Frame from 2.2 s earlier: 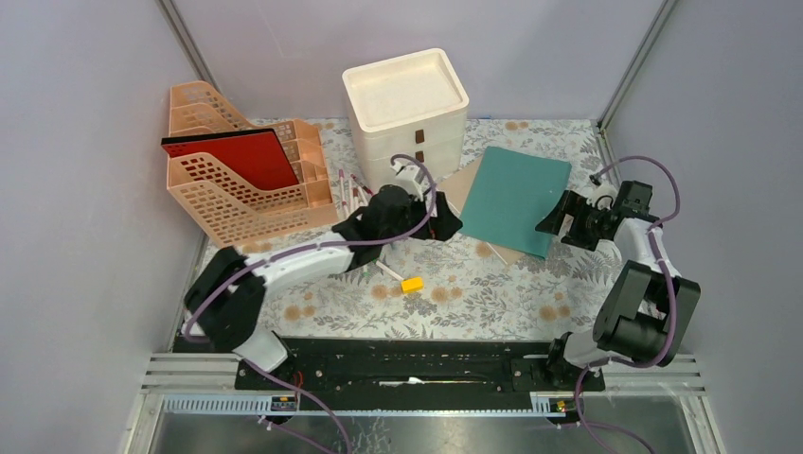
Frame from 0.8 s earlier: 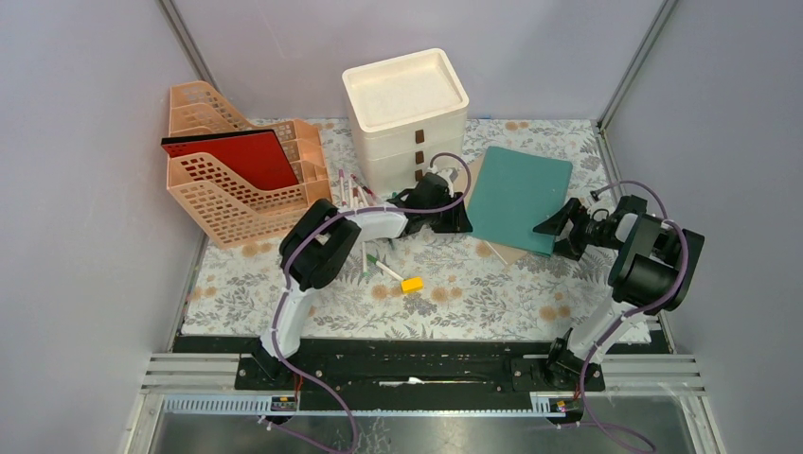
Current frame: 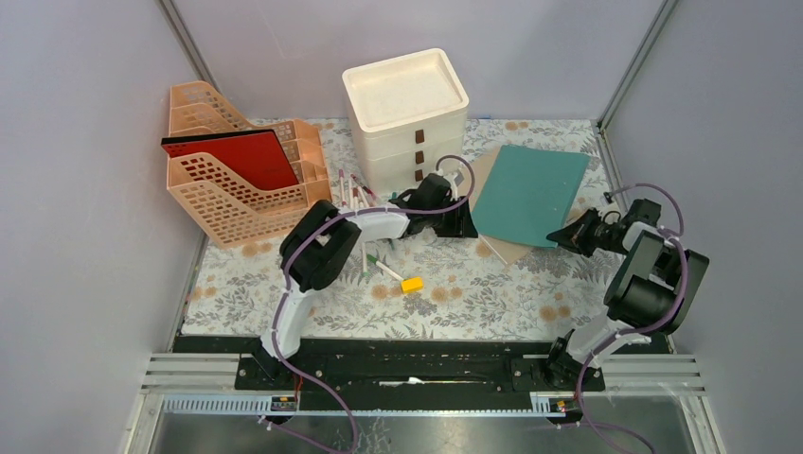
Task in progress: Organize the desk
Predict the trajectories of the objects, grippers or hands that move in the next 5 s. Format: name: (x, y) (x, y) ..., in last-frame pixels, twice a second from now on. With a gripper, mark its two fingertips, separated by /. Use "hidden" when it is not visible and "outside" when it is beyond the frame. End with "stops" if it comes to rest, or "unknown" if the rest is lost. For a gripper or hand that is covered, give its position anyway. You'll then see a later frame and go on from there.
teal folder: (529, 196) (540, 169) (543, 142) (529, 107) (479, 97) (439, 99) (424, 112) (436, 142) (430, 150) (422, 143) (402, 135)
robot's left gripper: (464, 234)/(477, 234) (447, 200)/(470, 201) (409, 182)/(430, 181) (420, 171)/(435, 170) (415, 153)/(428, 154) (398, 146)/(398, 147) (397, 157)/(397, 157) (399, 182)/(399, 182) (390, 187)/(390, 187) (376, 183)/(381, 186) (277, 152)/(315, 158)
robot's right gripper: (549, 237)/(549, 237) (561, 221)/(561, 221) (561, 216)/(561, 216) (567, 170)/(567, 170) (519, 154)/(519, 154) (501, 166)/(501, 166) (491, 175)/(491, 175) (475, 162)/(475, 153) (471, 130)/(470, 125) (466, 122)/(466, 122) (442, 107)/(442, 107)

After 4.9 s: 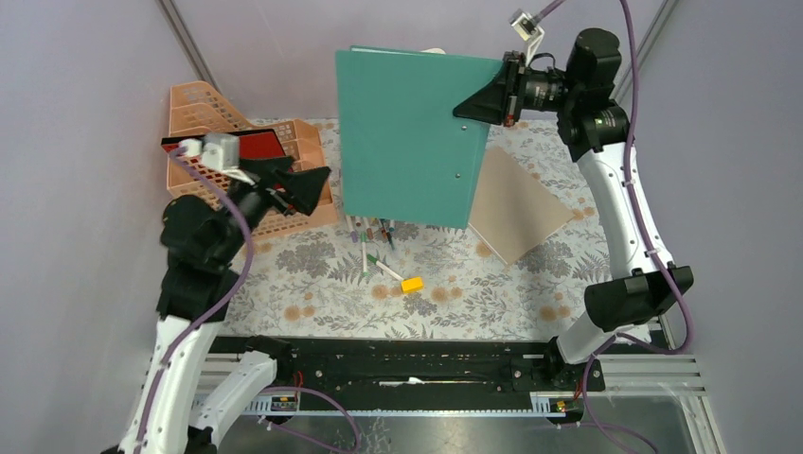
teal folder: (415, 137) (359, 133) (317, 142) (281, 152) (272, 150) (274, 144) (272, 140) (272, 139) (276, 138) (261, 166) (255, 175)
robot's left gripper: (295, 156)/(330, 164) (221, 147)/(265, 140) (191, 126)/(235, 110) (184, 115)/(231, 98) (179, 107)/(230, 92) (187, 99)/(241, 87) (184, 97)/(240, 86) stops
robot's right gripper: (453, 110)/(453, 110) (391, 105)/(391, 105) (347, 121)/(347, 121) (305, 139)/(305, 139) (304, 137)/(304, 137) (307, 125)/(307, 125) (307, 123)/(307, 123) (307, 120)/(307, 120) (310, 122)/(310, 122) (285, 152)/(285, 152) (267, 151)/(267, 151)

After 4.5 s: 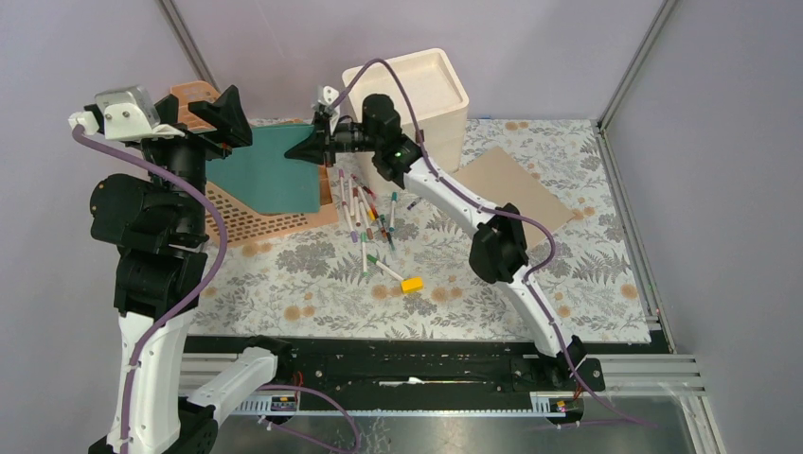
teal folder: (260, 168) (254, 176) (249, 183) (245, 187) stops
robot's left gripper: (178, 93)/(235, 84) (181, 93)/(237, 84) (183, 91)/(240, 83) (193, 95)/(248, 88) (222, 101)/(273, 100) (312, 118)/(344, 117) (402, 177)/(426, 172) (439, 225)/(461, 213) (441, 217)/(462, 207) (420, 188)/(442, 183) (430, 206)/(450, 198)
robot's right gripper: (284, 154)/(284, 154) (267, 151)/(267, 151) (276, 173)/(276, 173) (280, 189)/(280, 160) (319, 173)/(318, 144) (415, 146)/(417, 107) (521, 130)/(538, 115) (532, 142)/(547, 137) (541, 117)/(559, 107) (549, 148)/(579, 148) (562, 179)/(597, 173)

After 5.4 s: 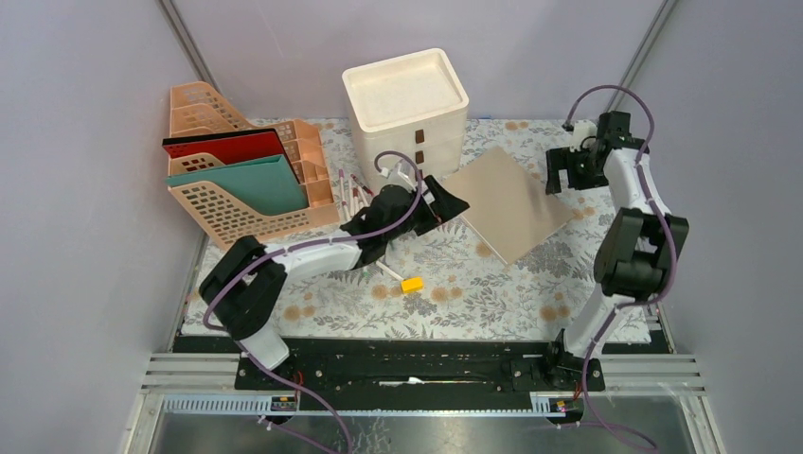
beige folder: (506, 204) (506, 204) (506, 204) (503, 207) (498, 211) (497, 207) (504, 203) (517, 198) (499, 182) (479, 174) (462, 171)
robot's left gripper: (445, 217)/(467, 204) (453, 239)/(475, 225) (458, 246)/(479, 231) (464, 248)/(481, 233) (465, 251)/(477, 241) (468, 253)/(478, 244) (468, 252)/(480, 243) (465, 224)/(483, 218) (392, 191)/(414, 180) (391, 197)/(404, 187) (426, 188)/(427, 183)
robot's right gripper: (548, 192)/(578, 188) (533, 192)/(557, 188) (533, 198)/(554, 196) (528, 210)/(544, 210) (527, 211)/(541, 215) (521, 205)/(530, 213) (529, 208)/(533, 210) (539, 209)/(543, 209) (529, 200)/(532, 200) (524, 194)/(524, 194) (510, 194)/(510, 193)

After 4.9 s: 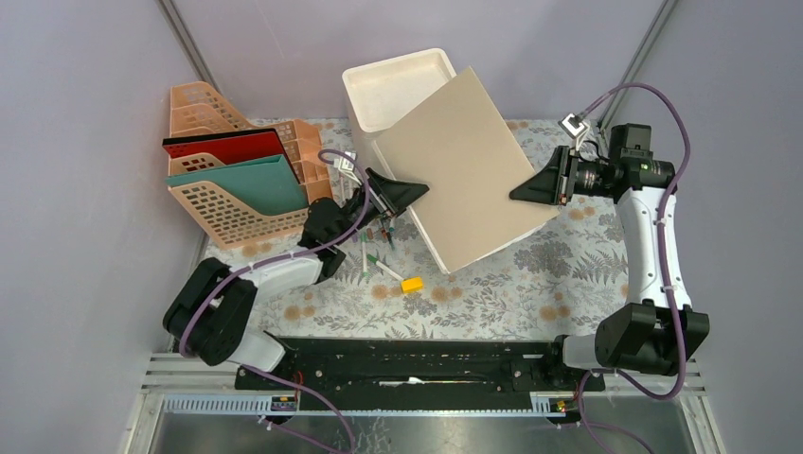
beige folder: (463, 171) (454, 173) (438, 188) (431, 192) (425, 191) (397, 129) (342, 63) (302, 56) (286, 79) (274, 90) (268, 103)
robot's left gripper: (424, 191)/(427, 184) (418, 182)/(418, 182) (407, 190)/(407, 190) (399, 191)/(399, 191) (390, 191)/(394, 193) (270, 147)/(309, 143) (185, 160)/(228, 133) (188, 174)/(227, 143) (200, 168)/(239, 138) (201, 158)/(244, 132) (197, 149)/(242, 124)
robot's right gripper: (510, 194)/(510, 193) (507, 195)/(508, 194) (478, 176)/(480, 162) (471, 166)/(472, 155) (470, 158)/(470, 158) (447, 96)/(447, 96) (393, 42)/(393, 42) (354, 40)/(354, 40) (330, 75)/(330, 75) (317, 94)/(317, 94) (309, 115)/(309, 115)

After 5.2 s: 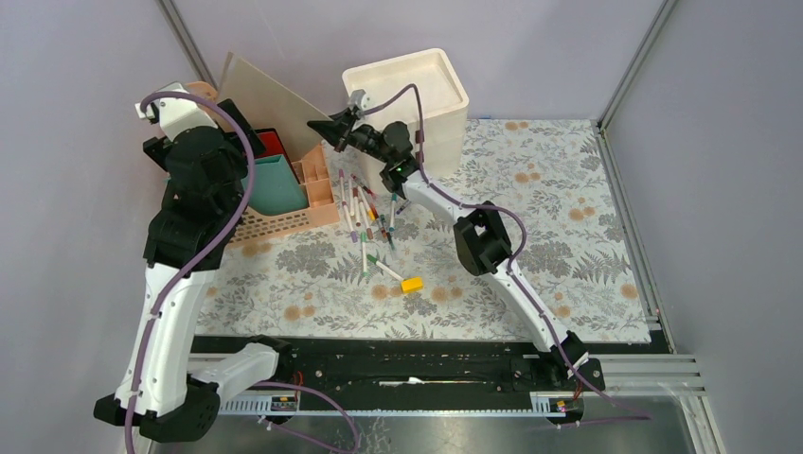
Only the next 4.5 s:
beige folder: (266, 115) (271, 119) (276, 123) (278, 67) (271, 78) (263, 106) (262, 88) (271, 79) (281, 73) (267, 70)
robot's left gripper: (193, 150)/(239, 125) (187, 151)/(234, 126) (184, 145)/(232, 122) (183, 139)/(232, 116) (146, 119)/(199, 92) (137, 119)/(192, 91) (139, 118)/(194, 90) stops
robot's right gripper: (309, 121)/(309, 121) (315, 125)/(315, 125) (317, 134)/(317, 134) (325, 70)/(325, 70) (314, 103)/(314, 103) (310, 103)/(310, 103) (315, 90)/(315, 90) (322, 81)/(322, 81) (324, 87)/(324, 87) (316, 84)/(316, 84)

